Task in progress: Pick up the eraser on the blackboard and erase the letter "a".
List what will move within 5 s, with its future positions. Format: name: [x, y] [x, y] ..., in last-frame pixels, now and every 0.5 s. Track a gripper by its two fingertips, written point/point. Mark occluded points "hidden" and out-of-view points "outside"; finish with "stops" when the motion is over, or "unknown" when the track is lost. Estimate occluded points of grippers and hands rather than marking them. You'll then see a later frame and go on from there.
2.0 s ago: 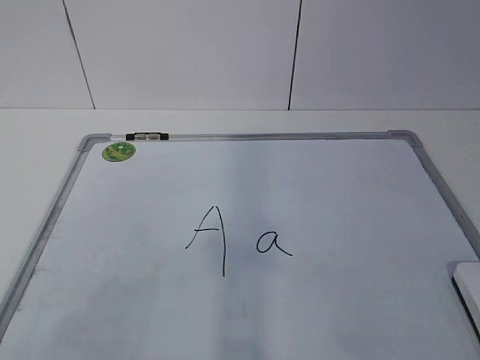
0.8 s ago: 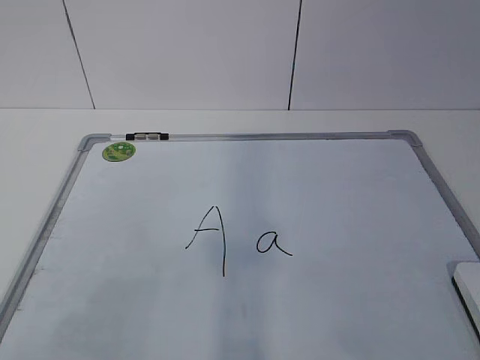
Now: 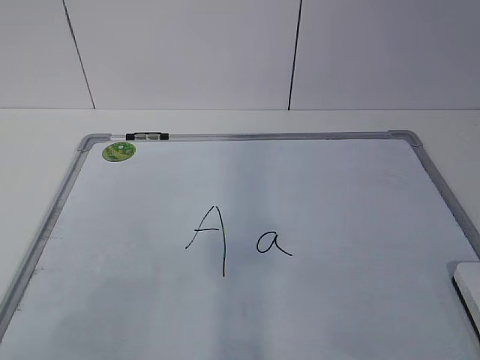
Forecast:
right gripper: outside outside outside outside outside outside [478, 295]/[478, 292] [476, 303]/[478, 298] [473, 301]/[478, 297] [473, 306]/[478, 301] [476, 320]/[478, 316]

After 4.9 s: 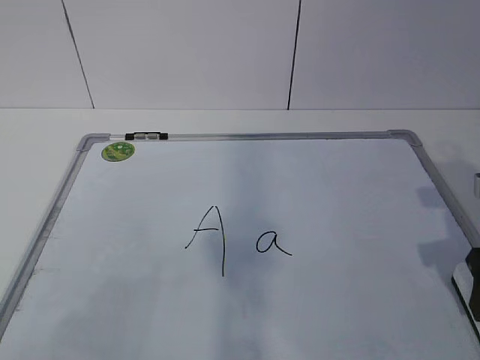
white eraser with black felt: [478, 312] [478, 312] [478, 312] [478, 312] [478, 312] [478, 312] [478, 313] [478, 312] [478, 312] [478, 309] [475, 302]
right gripper: [476, 321]/[478, 317] [474, 317]/[478, 313] [474, 321]/[478, 317] [473, 325]/[478, 321] [473, 326]/[478, 322] [474, 327]/[478, 322] [474, 327]/[478, 322] [466, 323]/[478, 318] [459, 319]/[478, 314] [451, 314]/[478, 308] [444, 307]/[478, 301]

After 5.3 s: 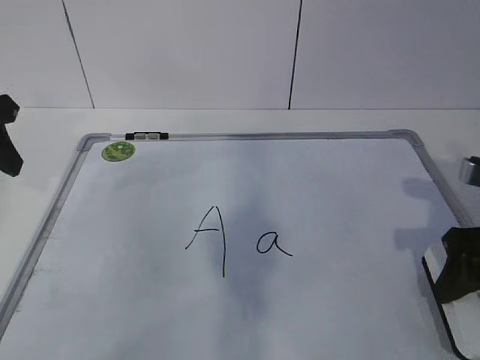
white eraser with black felt: [473, 298] [454, 267] [438, 241] [433, 233] stops
left gripper: [0, 182]/[15, 175] [1, 200]/[25, 194] [7, 210]/[37, 205] [24, 199]/[51, 195] [26, 200]/[47, 196] [27, 218]/[48, 214] [29, 225]/[50, 222] [31, 229]/[51, 226] [34, 229]/[51, 227] [38, 228]/[50, 227] [39, 228]/[49, 227]
right gripper: [440, 303]/[478, 297] [423, 272]/[478, 266] [409, 246]/[475, 240] [405, 238]/[469, 231] stops

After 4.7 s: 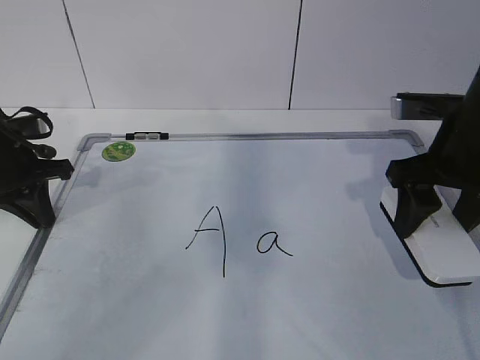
white eraser with black felt: [431, 233] [431, 233] [409, 237] [354, 227] [320, 237] [311, 249] [298, 261] [297, 262] [302, 258] [305, 256] [302, 258]
right gripper: [402, 238]/[467, 232] [402, 238]/[466, 232] [381, 243]/[443, 233] [328, 233]/[383, 219] [296, 243]/[347, 225] [288, 257]/[338, 237] [275, 268]/[325, 246] [274, 270]/[324, 248] [279, 266]/[329, 247] [282, 263]/[332, 246] [279, 266]/[328, 245]

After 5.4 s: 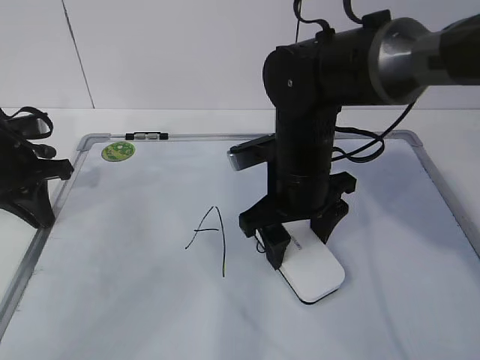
white eraser with black felt: [299, 259] [278, 257] [290, 246] [288, 247] [294, 241] [340, 193] [389, 149] [437, 156] [456, 188] [457, 202] [456, 207]
right gripper: [276, 268]/[325, 244] [254, 265]/[304, 243] [267, 253]/[316, 234] [265, 255]/[314, 234] [271, 248]/[320, 230] [316, 197]/[368, 186] [363, 153]/[420, 147] [408, 161]/[465, 157] [426, 193]/[478, 188] [429, 206]/[478, 201] [429, 211]/[478, 206]

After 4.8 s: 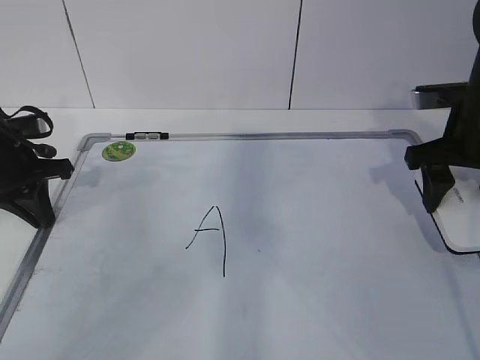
white eraser with black felt: [457, 209] [455, 205] [449, 214] [448, 218] [448, 221] [445, 230] stops
left gripper: [39, 228]/[49, 227] [39, 228]/[49, 227] [39, 228]/[49, 227] [39, 228]/[49, 227] [39, 228]/[49, 227] [39, 228]/[49, 227] [40, 224]/[51, 222] [35, 203]/[50, 201] [19, 170]/[43, 169] [2, 137]/[35, 137] [0, 102]/[8, 100]
right gripper: [431, 213]/[478, 208] [428, 209]/[478, 204] [421, 217]/[478, 211] [420, 221]/[478, 215] [421, 223]/[478, 217] [421, 232]/[477, 226] [422, 232]/[477, 226] [422, 223]/[478, 217] [422, 200]/[478, 195] [422, 177]/[478, 174] [446, 128]/[478, 125]

